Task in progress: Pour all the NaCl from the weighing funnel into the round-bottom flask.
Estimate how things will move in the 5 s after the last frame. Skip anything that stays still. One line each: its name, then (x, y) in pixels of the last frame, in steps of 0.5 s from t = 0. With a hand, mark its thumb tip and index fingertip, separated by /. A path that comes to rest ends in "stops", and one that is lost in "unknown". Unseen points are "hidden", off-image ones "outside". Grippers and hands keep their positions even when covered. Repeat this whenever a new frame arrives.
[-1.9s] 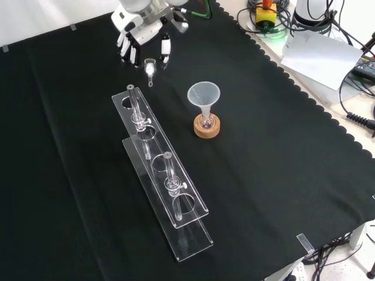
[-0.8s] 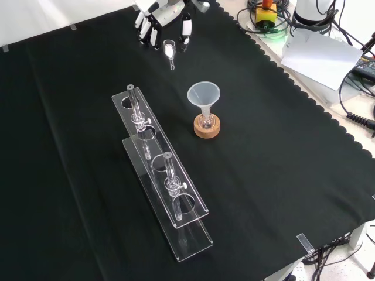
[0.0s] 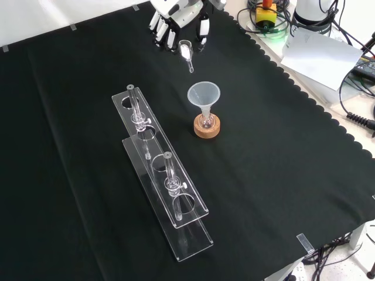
glass weighing funnel: (186, 53) (189, 56) (192, 59) (195, 62) (196, 62) (197, 61) (199, 59) (198, 60) (194, 63) (194, 66) (195, 66)
five-fingered robot hand: (200, 50)/(174, 52) (202, 52)/(176, 55) (205, 55)/(179, 58) (207, 57)/(181, 61) (208, 57)/(182, 61) (209, 57)/(183, 61) (211, 54)/(185, 58) (210, 55)/(184, 59) (207, 58)/(180, 63) (207, 60)/(180, 66) (208, 60)/(181, 67)

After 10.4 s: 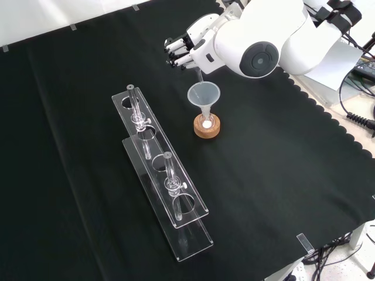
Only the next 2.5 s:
glass weighing funnel: (197, 66) (197, 66) (195, 66) (192, 65) (189, 64) (186, 64)
five-fingered robot hand: (205, 57)/(183, 69) (205, 57)/(183, 69) (204, 56)/(181, 67) (202, 56)/(177, 64) (200, 55)/(173, 63) (199, 56)/(171, 64)

